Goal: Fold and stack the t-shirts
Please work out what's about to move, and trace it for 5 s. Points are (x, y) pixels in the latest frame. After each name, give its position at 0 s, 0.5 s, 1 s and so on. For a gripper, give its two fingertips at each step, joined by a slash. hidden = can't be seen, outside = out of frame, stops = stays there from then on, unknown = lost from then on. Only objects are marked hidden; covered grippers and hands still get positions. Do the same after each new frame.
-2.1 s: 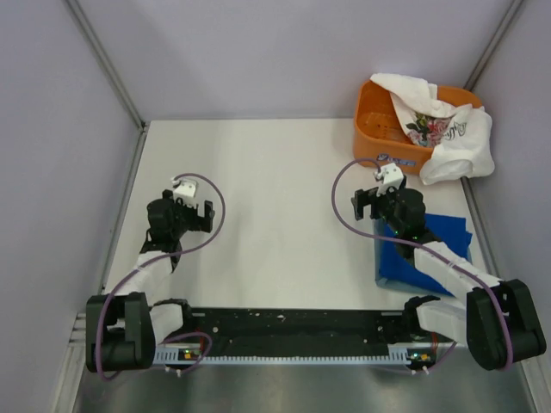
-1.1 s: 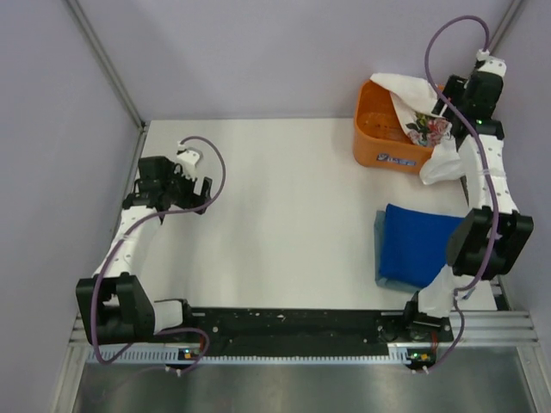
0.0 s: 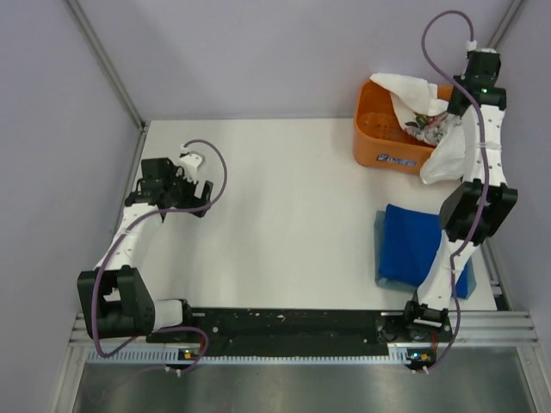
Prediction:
white floral t-shirt: (440, 127) (435, 149) (430, 142) (434, 144) (438, 141) (408, 131) (363, 121) (251, 174) (254, 216) (261, 221) (275, 211)
robot's left gripper: (186, 194)/(210, 205) (184, 191)/(208, 203) (184, 190)/(209, 202) (185, 190)/(209, 203) (186, 192)/(210, 205) (188, 192)/(211, 205) (175, 192)/(201, 203) (143, 184)/(174, 192) (202, 200)/(220, 218) (243, 271)/(241, 299) (234, 241)/(234, 241)
robot's right gripper: (458, 109)/(458, 109) (477, 11)/(478, 11) (409, 95)/(448, 93) (393, 156)/(420, 159) (419, 157)/(419, 157) (484, 87)/(485, 88) (306, 23)/(307, 22) (262, 138)/(262, 137) (317, 176)/(317, 176) (323, 181)/(324, 180) (332, 176)/(333, 176)

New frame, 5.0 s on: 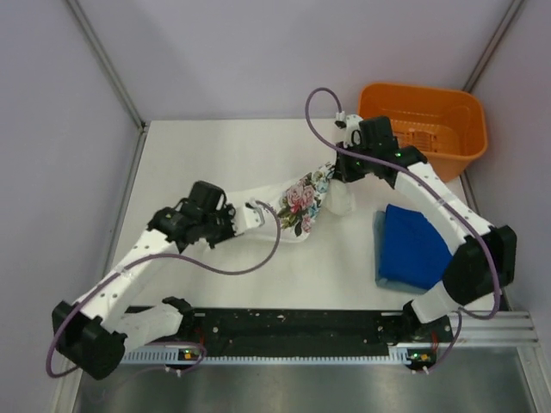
white floral t-shirt: (275, 211) (282, 215) (250, 227) (243, 190) (245, 188) (245, 188) (259, 193) (277, 219) (281, 212) (278, 211) (272, 215)
robot's left gripper: (232, 235)/(232, 235) (178, 184)/(178, 184) (177, 174)/(177, 174) (177, 154)/(198, 168) (184, 225)/(195, 247) (175, 222)/(183, 237) (155, 189)/(155, 189) (126, 162)/(126, 162) (148, 199)/(148, 199) (159, 217)/(159, 217) (161, 220)/(161, 220)
robot's right gripper: (333, 176)/(334, 175) (342, 191)/(342, 190) (315, 183)/(316, 182) (330, 161)/(344, 159) (320, 198)/(338, 195) (319, 202)/(320, 202) (335, 158)/(336, 158) (377, 136)/(377, 136) (320, 77)/(328, 75) (308, 194)/(334, 184) (310, 248)/(323, 244)

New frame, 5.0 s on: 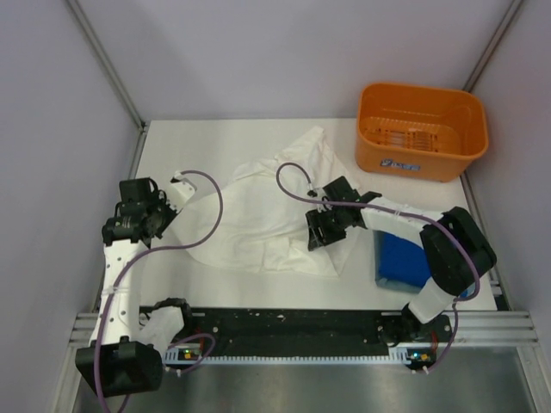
white floral t-shirt: (272, 215) (266, 209) (272, 211) (277, 204) (253, 149) (270, 128) (262, 198) (260, 216) (261, 210) stops
robot's left gripper: (161, 220)/(161, 220) (150, 220)/(150, 220) (95, 185)/(95, 185) (101, 163)/(101, 163) (69, 63)/(69, 63) (100, 132)/(100, 132) (145, 254)/(145, 254) (141, 238)/(141, 238) (145, 228)/(145, 228) (146, 224)/(150, 228) (155, 197)/(164, 205)
robot's right gripper: (310, 248)/(321, 245) (320, 229)/(320, 229) (411, 182)/(412, 182) (350, 102)/(351, 102) (369, 9)/(369, 9) (361, 131)/(362, 131) (335, 266)/(335, 265) (337, 236)/(337, 236) (341, 206)/(341, 205) (339, 208)/(339, 207) (329, 271)/(329, 270)

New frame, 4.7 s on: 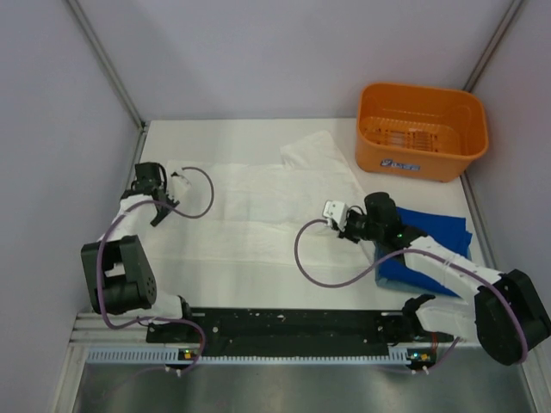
robot's left gripper: (144, 212)/(153, 221) (160, 204)/(170, 213) (164, 215)/(171, 222) (286, 225)/(288, 231) (305, 237)/(306, 240) (306, 239)/(306, 239) (306, 224)/(310, 234) (305, 237)/(305, 237) (300, 214)/(300, 214) (289, 201)/(289, 201) (283, 201)/(283, 201)
robot's right gripper: (331, 226)/(332, 225) (337, 287)/(328, 267) (315, 254)/(321, 225) (336, 245)/(347, 247) (340, 267)/(352, 271) (344, 269)/(344, 269) (345, 265)/(345, 265) (346, 265)/(347, 265) (340, 223)/(341, 223) (340, 204)/(341, 204) (338, 190)/(349, 188)

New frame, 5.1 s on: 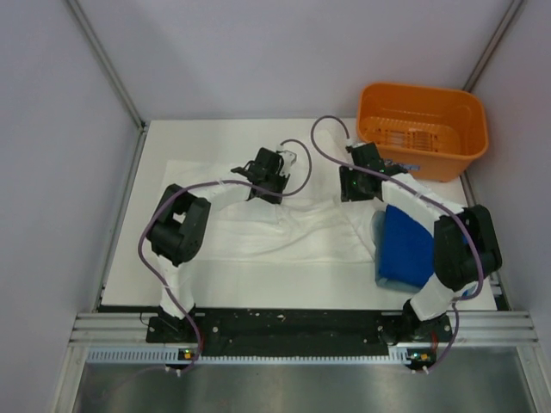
white floral t-shirt: (263, 208) (263, 208) (263, 208) (263, 208) (263, 208) (263, 208) (263, 208) (263, 208) (263, 208) (263, 214) (257, 239)
robot's left gripper: (280, 200)/(280, 200) (275, 201)/(275, 201) (274, 194)/(274, 194) (268, 201)/(273, 203) (253, 186)/(263, 192) (189, 218)/(199, 224) (148, 231)/(160, 235) (154, 241)/(163, 252) (158, 254)/(163, 265) (153, 260)/(153, 260) (137, 279)/(150, 303)
robot's right gripper: (342, 198)/(354, 197) (349, 245)/(350, 245) (349, 246)/(350, 246) (331, 201)/(347, 201) (315, 190)/(326, 192) (321, 187)/(322, 187) (327, 176)/(339, 175) (335, 212)/(346, 197) (356, 271)/(356, 252) (349, 270)/(349, 269) (364, 302)/(353, 280)

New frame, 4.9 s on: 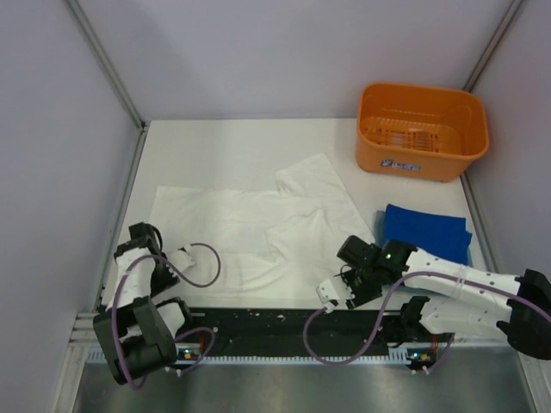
white floral t-shirt: (257, 238) (256, 240) (256, 240) (256, 240) (256, 240) (256, 238) (256, 244) (251, 259) stops
robot's left gripper: (142, 287)/(149, 299) (129, 192)/(153, 205) (148, 192)/(164, 191) (158, 190)/(171, 191) (171, 192)/(171, 192) (166, 182)/(166, 182) (162, 194)/(162, 194) (150, 219)/(150, 219) (140, 236)/(149, 243) (154, 231)/(162, 241) (150, 250)/(159, 264)
robot's right gripper: (362, 297)/(355, 285) (303, 188)/(321, 162) (303, 163)/(325, 157) (305, 169)/(327, 166) (307, 162)/(330, 160) (314, 166)/(314, 166) (334, 179)/(335, 178) (346, 239)/(346, 239) (344, 268)/(357, 269) (319, 232)/(335, 229) (305, 239)/(319, 235)

